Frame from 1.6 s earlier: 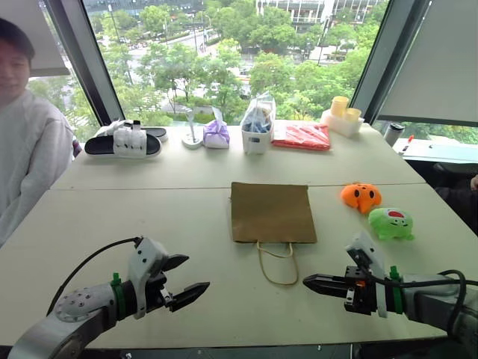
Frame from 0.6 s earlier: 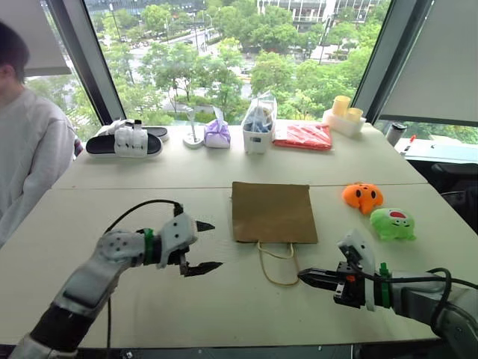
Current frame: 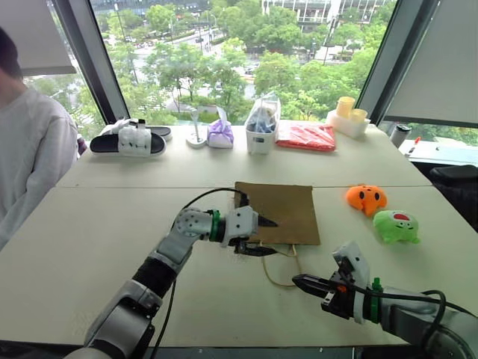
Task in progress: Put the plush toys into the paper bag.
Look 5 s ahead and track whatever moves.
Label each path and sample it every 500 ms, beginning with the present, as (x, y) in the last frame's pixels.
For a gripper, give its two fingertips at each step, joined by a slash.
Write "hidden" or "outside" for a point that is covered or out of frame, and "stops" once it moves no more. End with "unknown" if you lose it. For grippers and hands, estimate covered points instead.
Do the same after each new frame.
brown paper bag: (277, 214) (277, 212) (278, 211) (281, 209) (278, 207) (277, 206) (279, 201) (283, 207) stops
green plush toy: (397, 227) (393, 225) (390, 223) (387, 222) (384, 221) (385, 221) (386, 222) (383, 221) (363, 217) (338, 213) (314, 211)
orange plush toy: (366, 199) (363, 198) (360, 196) (357, 195) (354, 194) (355, 194) (356, 195) (353, 194) (355, 194) stops
left gripper: (279, 225)/(278, 251) (282, 212)/(282, 229) (286, 200)/(285, 206) (294, 180)/(293, 183) (295, 164)/(295, 167) (285, 155)/(285, 158) (289, 159)/(289, 162) (302, 168)/(302, 170) (305, 165)/(305, 167) (305, 160)/(304, 163) (308, 158)/(308, 160)
right gripper: (292, 278)/(292, 280) (282, 255)/(281, 258) (271, 233)/(271, 235) (263, 221)/(262, 224) (260, 222)/(259, 225) (258, 226)/(256, 229) (295, 218)/(288, 223) (378, 212)/(358, 223) (359, 209)/(344, 217) (333, 208)/(325, 214) (309, 208)/(304, 213)

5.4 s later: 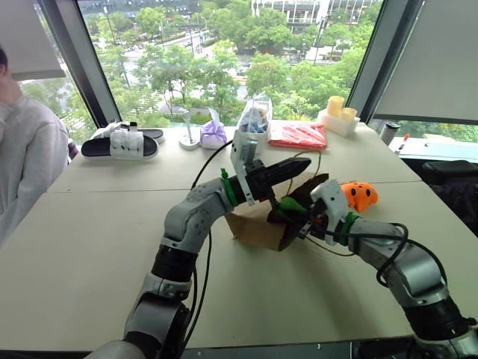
green plush toy: (292, 210) (280, 214) (272, 212) (272, 212) (272, 212) (272, 212) (274, 214) (273, 210) hidden hidden (270, 209)
orange plush toy: (358, 195) (360, 196) (353, 194) (354, 194) (361, 185) (345, 206) (303, 211) (285, 206) stops
left gripper: (311, 159)/(311, 162) (295, 154)/(295, 156) (291, 154)/(291, 156) (289, 153)/(289, 155) (287, 155)/(287, 157) (288, 154)/(288, 156) (298, 153)/(298, 156) (285, 141)/(285, 144) (280, 141)/(281, 144) (283, 144)/(283, 146) (281, 145)/(282, 148)
right gripper: (285, 206)/(279, 211) (305, 188)/(285, 207) (381, 171)/(352, 167) (358, 182)/(341, 191) (361, 175)/(348, 191) (353, 200)/(348, 205) (305, 202)/(300, 206) (297, 195)/(284, 210) (359, 202)/(338, 207) (353, 230)/(342, 229) (341, 210)/(336, 211)

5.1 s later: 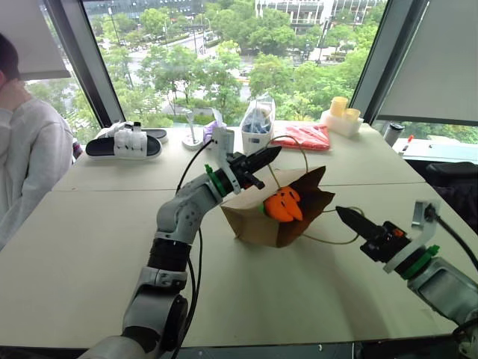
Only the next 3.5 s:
brown paper bag: (277, 207) (286, 206) (292, 216) (290, 216) (295, 217) (299, 220) (308, 222) (300, 213)
green plush toy: (270, 209) hidden (281, 219) (279, 219) (283, 219) hidden hidden hidden
orange plush toy: (283, 205) (286, 198) (294, 209) (291, 208) (295, 209) hidden hidden hidden
left gripper: (281, 146)/(282, 148) (262, 128)/(263, 131) (247, 166)/(249, 167) (224, 182)/(230, 187) (252, 210)/(266, 234) (272, 217)/(285, 240) (285, 224)/(286, 226) (269, 206)/(270, 208)
right gripper: (338, 206)/(335, 207) (342, 138)/(339, 139) (322, 178)/(319, 179) (317, 225)/(314, 226) (288, 230)/(285, 232) (282, 223)/(280, 224) (296, 212)/(294, 214) (308, 236)/(306, 237)

